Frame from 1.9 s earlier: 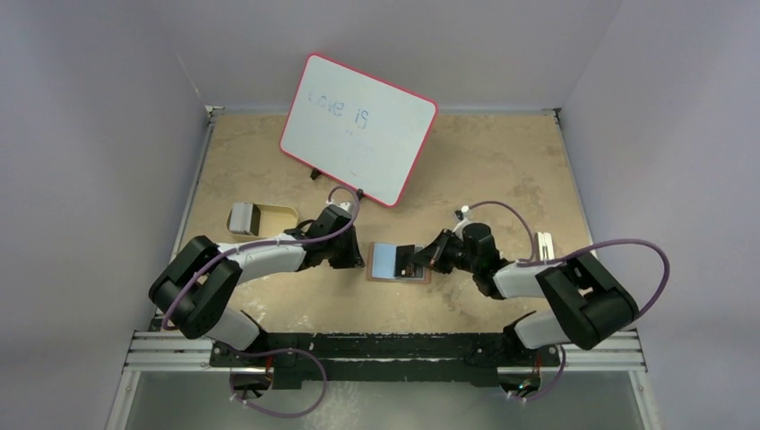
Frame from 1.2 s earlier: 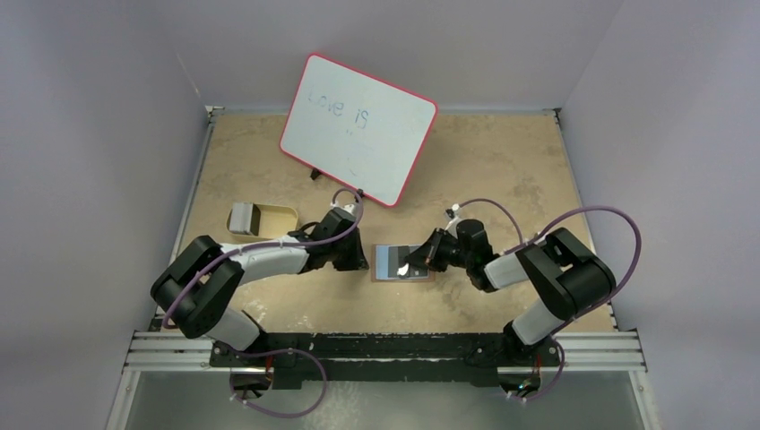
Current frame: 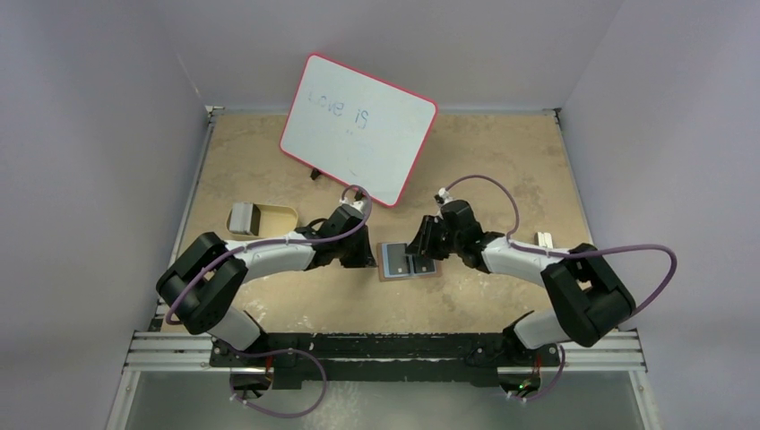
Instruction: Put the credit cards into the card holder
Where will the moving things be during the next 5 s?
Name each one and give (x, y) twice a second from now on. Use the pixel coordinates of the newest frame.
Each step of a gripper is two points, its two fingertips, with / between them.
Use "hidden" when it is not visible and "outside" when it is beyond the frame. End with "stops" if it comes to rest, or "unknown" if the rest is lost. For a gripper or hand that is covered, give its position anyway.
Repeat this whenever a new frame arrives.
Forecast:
robot's left gripper: (374, 264)/(375, 264) (374, 263)/(375, 263) (374, 263)/(375, 263) (376, 259)/(378, 259) (366, 250)/(382, 247) (382, 256)/(394, 251) (393, 252)/(394, 251) (390, 251)/(392, 251) (386, 255)/(387, 255) stops
robot's right gripper: (407, 250)/(414, 251) (403, 250)/(412, 251) (400, 254)/(409, 255) (399, 257)/(408, 259) (418, 255)/(422, 256) (416, 255)/(420, 256) (416, 255)/(420, 256) (405, 252)/(420, 254) (385, 260)/(404, 262) stops

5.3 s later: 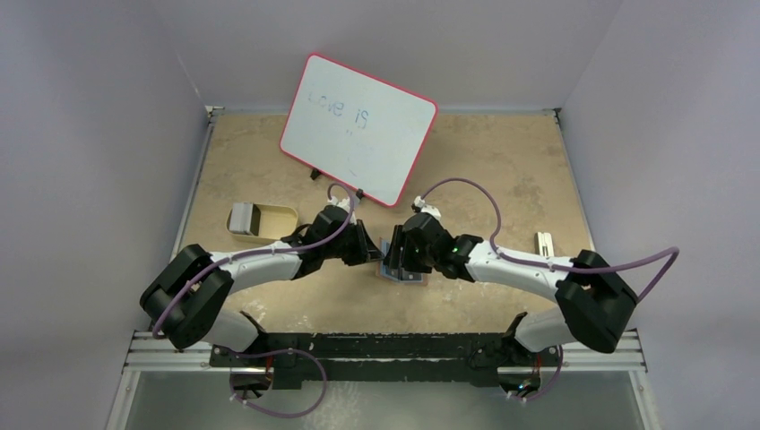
robot's left gripper: (382, 256)/(383, 256) (380, 257)/(381, 256) (377, 258)/(379, 258) (377, 258)/(379, 257) (362, 247)/(375, 245) (306, 211)/(329, 210) (250, 212)/(274, 212) (235, 212)/(258, 215) (238, 213)/(253, 215) (241, 210)/(249, 212) (244, 209)/(247, 210)
robot's right gripper: (386, 261)/(405, 263) (388, 261)/(408, 264) (398, 259)/(416, 261) (413, 267)/(430, 270) (404, 257)/(422, 260) (392, 253)/(409, 253) stops

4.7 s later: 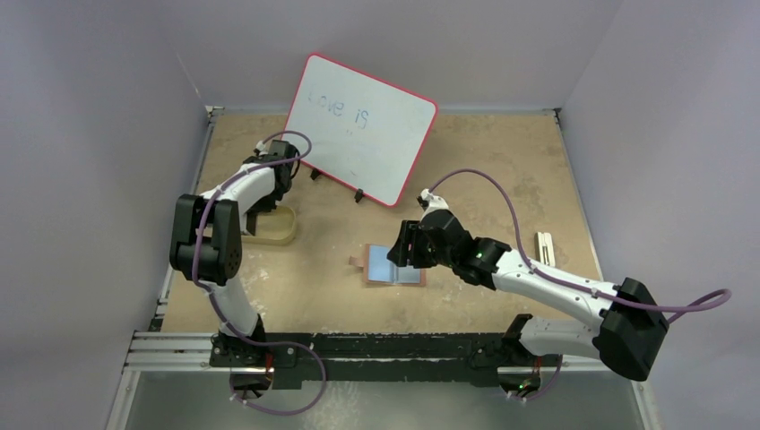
black credit card: (252, 222) (249, 220) (260, 207) (307, 209) (356, 233) (373, 246) (381, 256) (388, 264) (391, 265) (397, 267) (404, 267)
robot's left gripper: (242, 211)/(248, 212) (246, 208)/(247, 208) (260, 208)/(261, 208) (304, 203)/(305, 203) (357, 227)/(357, 227) (373, 246)/(373, 246) (377, 253)/(378, 252) (381, 259)/(381, 259) (387, 260)/(387, 259) (391, 260)/(391, 260) (398, 260)/(399, 260)
robot's right gripper: (389, 254)/(405, 254) (390, 255)/(406, 254) (391, 254)/(407, 254) (400, 256)/(417, 256) (415, 251)/(431, 254) (412, 256)/(424, 258) (414, 261)/(424, 263) stops

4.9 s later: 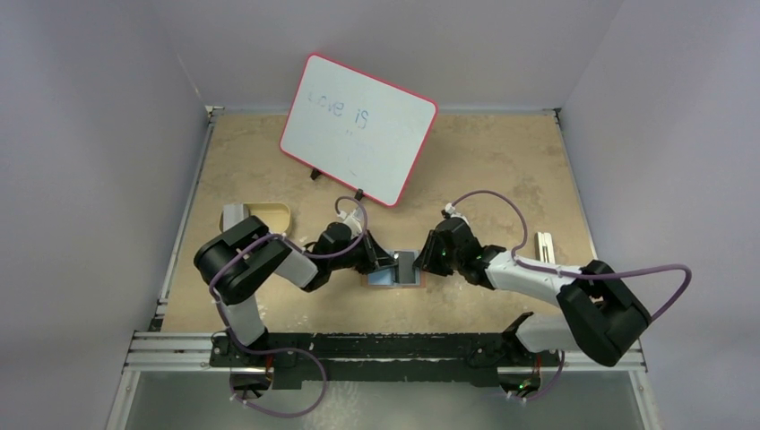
robot's left gripper: (397, 262)/(398, 261) (394, 258)/(400, 255) (392, 260)/(400, 257) (398, 261)/(406, 258) (396, 261)/(405, 258) (361, 220)/(383, 219) (268, 197)/(291, 194) (227, 208)/(247, 205) (229, 219)/(247, 217) (229, 219)/(240, 218) (230, 216)/(237, 215)
robot's right gripper: (414, 264)/(420, 266) (422, 268)/(429, 270) (424, 272)/(430, 274) (420, 268)/(426, 270) (422, 263)/(430, 265) (420, 241)/(430, 243) stops

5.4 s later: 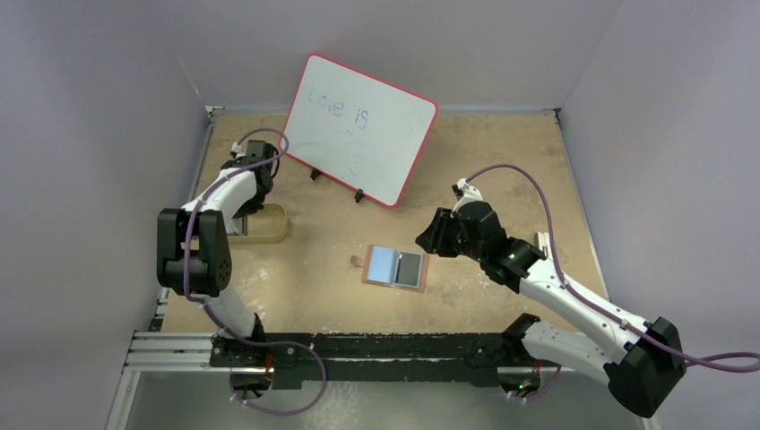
silver card with black stripe: (243, 221) (240, 220) (280, 210) (319, 200) (337, 204) (357, 208) (370, 212) (387, 235) (402, 253) (403, 258) (401, 261)
robot's left gripper: (233, 215)/(236, 215) (239, 212)/(239, 212) (257, 204)/(258, 204) (315, 198)/(316, 198) (347, 203)/(347, 203) (357, 207)/(357, 206) (358, 218)/(360, 214) (337, 237)/(349, 231) (346, 251)/(360, 246) (355, 259)/(362, 257) (356, 263)/(357, 263)
robot's right gripper: (418, 239)/(427, 240) (418, 238)/(427, 239) (418, 236)/(427, 237) (403, 232)/(409, 233) (385, 219)/(390, 219) (379, 209)/(384, 209) (378, 208)/(378, 208) (395, 232)/(395, 232) (408, 252)/(408, 252) (409, 256)/(409, 256) (406, 257)/(406, 257)

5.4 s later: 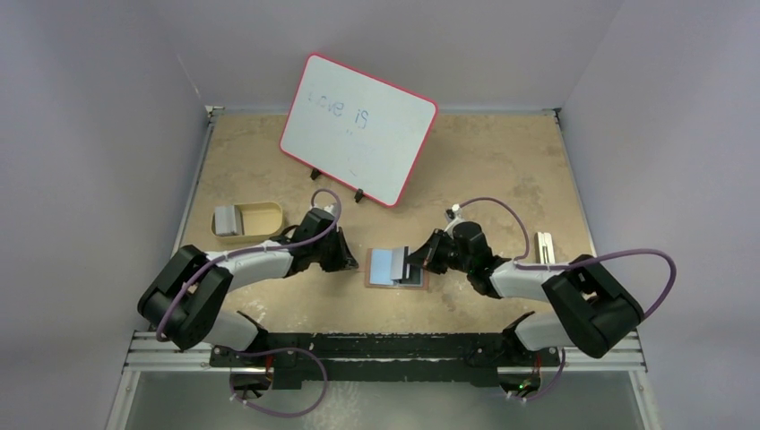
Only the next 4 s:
silver card with black stripe: (400, 263) (397, 264) (395, 266) (392, 267) (391, 267) (389, 267) (383, 268) stops
robot's right gripper: (405, 259)/(405, 259) (405, 262)/(405, 262) (401, 264)/(401, 264) (398, 263)/(398, 263) (398, 259)/(402, 260) (396, 256)/(403, 258) (387, 262)/(391, 263) (388, 263)/(390, 263) (393, 259)/(399, 261)

